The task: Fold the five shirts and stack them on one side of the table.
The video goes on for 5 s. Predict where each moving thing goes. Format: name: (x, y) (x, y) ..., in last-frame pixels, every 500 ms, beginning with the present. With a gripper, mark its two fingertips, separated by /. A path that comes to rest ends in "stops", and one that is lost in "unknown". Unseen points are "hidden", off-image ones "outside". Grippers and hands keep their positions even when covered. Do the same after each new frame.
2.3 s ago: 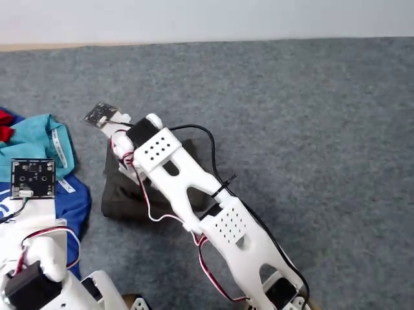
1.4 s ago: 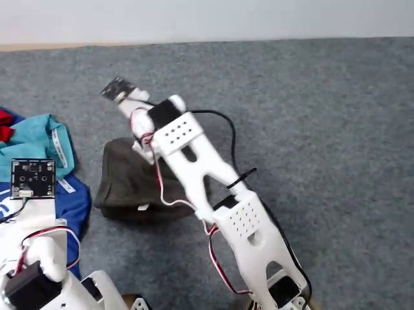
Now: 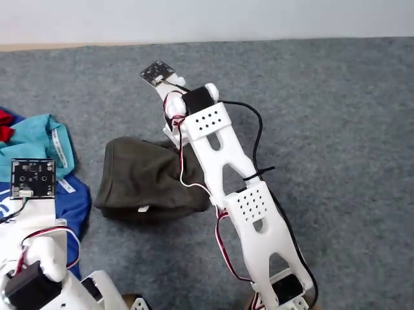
dark olive shirt: (154, 179) (154, 179) (155, 178) (155, 178) (155, 178) (157, 177) (164, 172) stops
right gripper: (182, 144)/(188, 139) (182, 150)/(189, 146) (201, 147)/(207, 144) (193, 145)/(199, 141) (185, 148)/(191, 144) (199, 145)/(205, 141) (207, 138)/(213, 134) (190, 129)/(196, 125) (196, 155)/(202, 151) (202, 180)/(208, 176) (202, 191)/(209, 187)

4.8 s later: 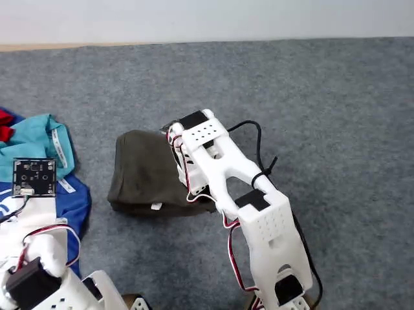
dark olive shirt: (164, 174) (164, 174) (164, 174) (164, 174) (171, 173) (185, 170) (197, 167) (200, 164) stops
right gripper: (206, 195)/(212, 191) (196, 184)/(204, 180) (210, 180)/(218, 176) (207, 188)/(215, 184) (217, 185)/(224, 181) (236, 168)/(243, 164) (250, 148)/(257, 143) (251, 129)/(258, 123) (238, 126)/(245, 121) (221, 128)/(228, 122) (212, 130)/(219, 125)

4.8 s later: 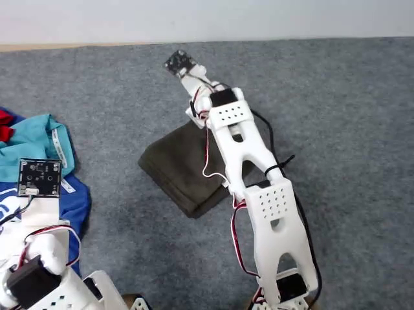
dark olive shirt: (200, 163) (200, 163) (200, 163) (200, 163) (200, 163) (200, 162) (198, 161) (197, 159) (203, 156) (242, 153) (303, 160)
right gripper: (211, 129)/(218, 123) (213, 133)/(221, 129) (220, 133)/(234, 131) (221, 149)/(239, 149) (214, 176)/(232, 181) (209, 177)/(227, 183) (209, 175)/(221, 179) (215, 172)/(221, 174) (225, 167)/(231, 169) (270, 156)/(276, 158) (333, 164)/(339, 166)

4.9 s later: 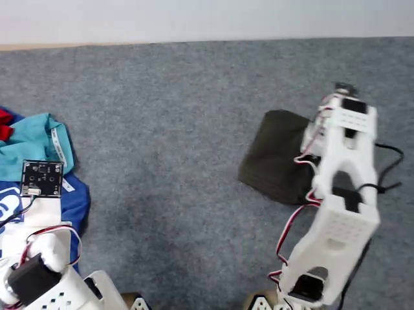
dark olive shirt: (291, 158) (349, 170) (364, 168) (379, 166) (393, 164) stops
left gripper: (55, 223)/(42, 223) (55, 223)/(42, 223) (55, 223)/(42, 223) (55, 223)/(42, 223) (55, 223)/(42, 223) (55, 223)/(42, 223) (54, 223)/(41, 223) (54, 223)/(41, 223) (36, 200)/(23, 199) (35, 173)/(8, 165) (50, 168)/(22, 154)
right gripper: (322, 161)/(327, 163) (379, 176)/(385, 178) outside outside outside outside outside (363, 161)/(380, 161) (353, 172)/(370, 172) (350, 197)/(366, 197) (361, 214)/(376, 215)

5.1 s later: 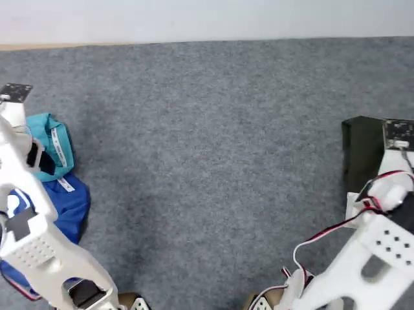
teal shirt with cartoon print: (32, 150) (34, 149) (36, 136) (72, 119) (121, 116) (122, 150) (114, 164) (109, 173) stops
left gripper: (54, 168)/(26, 152) (44, 152)/(38, 150) (44, 120)/(38, 118) (67, 64)/(61, 63) (90, 19)/(83, 18) (65, 61)/(58, 60) (49, 121)/(42, 120) (42, 160)/(28, 154) (65, 154)/(42, 144) (116, 197)/(94, 179) (149, 237)/(130, 215)
right gripper: (364, 218)/(379, 219) (364, 219)/(379, 220) (364, 219)/(379, 220) (359, 224)/(374, 225) (354, 229)/(369, 231) (354, 229)/(369, 231) (316, 218)/(330, 214) (290, 211)/(303, 204) (303, 210)/(317, 206) (343, 218)/(358, 217) (377, 233)/(392, 233)

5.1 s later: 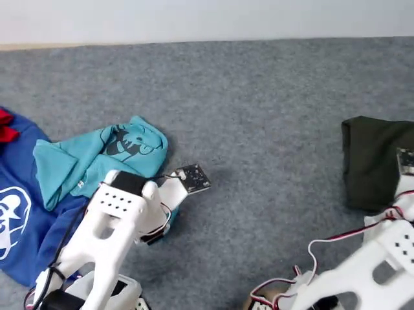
teal shirt with cartoon print: (109, 173) (109, 173) (109, 173) (109, 173) (108, 171) (106, 168) (101, 161) (85, 161) (71, 189) (68, 200) (67, 203)
left gripper: (152, 242)/(135, 220) (160, 240)/(142, 218) (160, 247)/(146, 227) (161, 246)/(150, 230) (159, 235)/(154, 228) (151, 216)/(146, 211) (83, 180)/(78, 176) (20, 171)/(14, 166) outside outside outside
right gripper: (382, 236)/(397, 237) (389, 242)/(404, 243) (389, 242)/(404, 243) (389, 242)/(404, 243) (387, 241)/(402, 243) (384, 241)/(399, 242) (365, 237)/(380, 235) (320, 220)/(333, 214) (270, 201)/(281, 192) (248, 195)/(259, 186) (196, 196)/(207, 186)

